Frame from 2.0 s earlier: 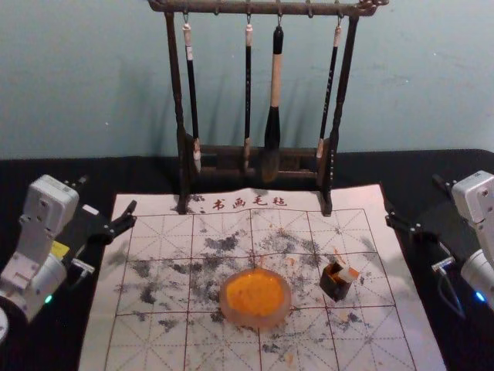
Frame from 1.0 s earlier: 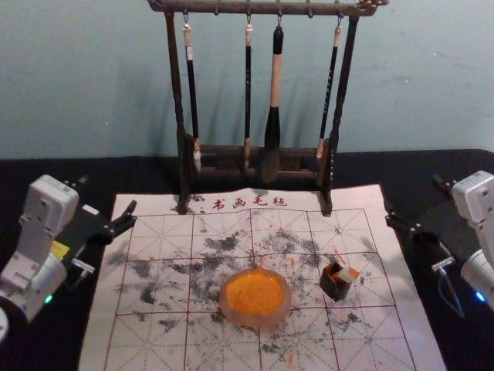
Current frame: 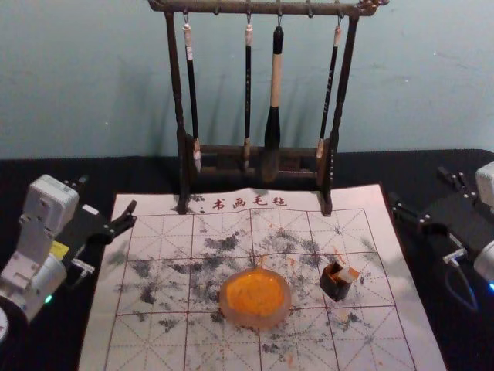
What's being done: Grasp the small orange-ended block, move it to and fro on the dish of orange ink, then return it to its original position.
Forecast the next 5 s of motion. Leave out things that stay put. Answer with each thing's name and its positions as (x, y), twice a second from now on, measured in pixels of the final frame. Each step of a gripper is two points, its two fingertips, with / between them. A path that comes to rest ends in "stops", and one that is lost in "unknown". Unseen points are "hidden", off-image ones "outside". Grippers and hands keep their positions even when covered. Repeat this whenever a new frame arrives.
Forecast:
robot's right gripper: (394, 193)/(439, 170) (399, 234)/(438, 199) (377, 285)/(407, 243) (358, 288)/(385, 248) (349, 293)/(373, 254) (343, 294)/(367, 254) (341, 293)/(365, 254) (343, 288)/(362, 256) (349, 279)/(358, 265) (354, 275)/(357, 271) (354, 275)/(357, 271)

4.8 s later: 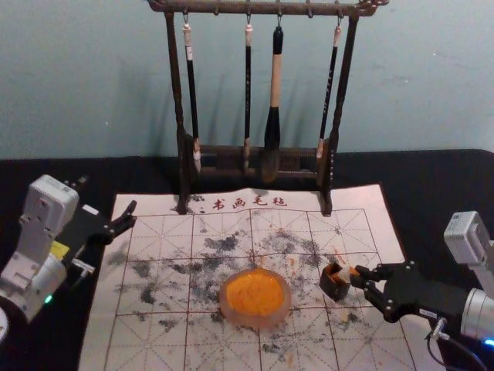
small orange-ended block: (343, 276) (346, 271) (351, 253) (348, 239) (315, 248) (287, 272) (272, 283) (266, 288) (268, 286) stops
robot's right gripper: (354, 275)/(357, 271) (358, 269)/(360, 265) (366, 256)/(368, 251) (367, 231)/(369, 227) (326, 243)/(328, 239) (295, 269)/(296, 263) (279, 276)/(280, 270) (269, 279)/(270, 274) (264, 272)/(265, 266) (275, 268)/(276, 263) (280, 286)/(281, 281)

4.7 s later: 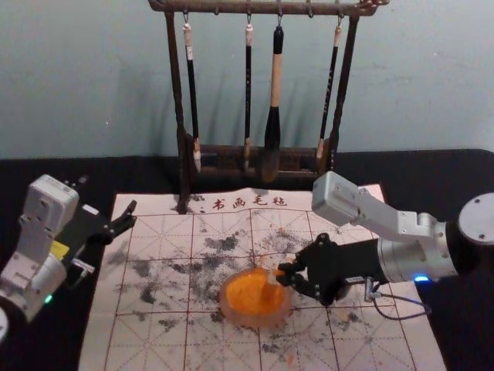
small orange-ended block: (271, 284) (267, 284) (263, 284) (262, 280) (270, 282) (263, 298) (258, 288) (268, 279) (269, 290) (270, 295) (273, 292)
robot's right gripper: (280, 276)/(280, 271) (277, 289)/(278, 283) (268, 285)/(268, 280) (270, 271)/(270, 265) (281, 277)/(282, 272) (271, 290)/(272, 285) (266, 280)/(266, 274) (279, 272)/(280, 267) (287, 284)/(288, 278) (276, 287)/(276, 281) (282, 274)/(283, 269)

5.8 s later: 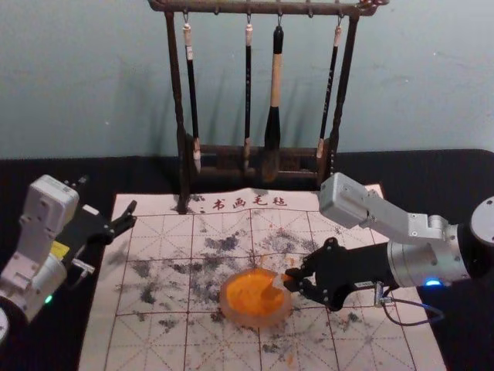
small orange-ended block: (276, 286) (283, 274) (317, 258) (350, 246) (352, 256) (354, 266) (354, 265) (352, 269) (348, 277) (346, 282) (345, 281)
robot's right gripper: (287, 281)/(287, 275) (292, 271)/(292, 266) (332, 240)/(334, 235) (366, 244)/(368, 239) (369, 258)/(371, 253) (368, 261)/(370, 256) (367, 260)/(369, 256) (363, 266)/(365, 261) (358, 275)/(360, 270) stops

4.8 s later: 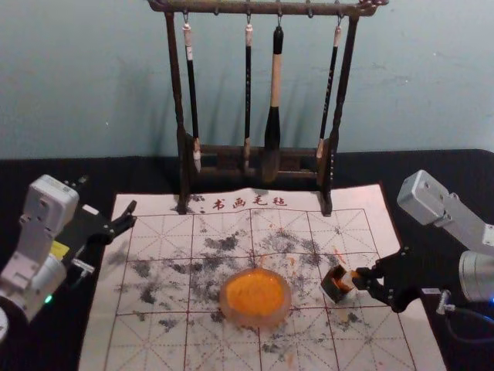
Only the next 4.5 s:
robot's right gripper: (356, 278)/(358, 273) (355, 275)/(357, 270) (355, 275)/(357, 270) (350, 282)/(357, 264) (346, 293)/(362, 254) (346, 253)/(370, 212) (403, 205)/(447, 179) (411, 222)/(457, 200) stops

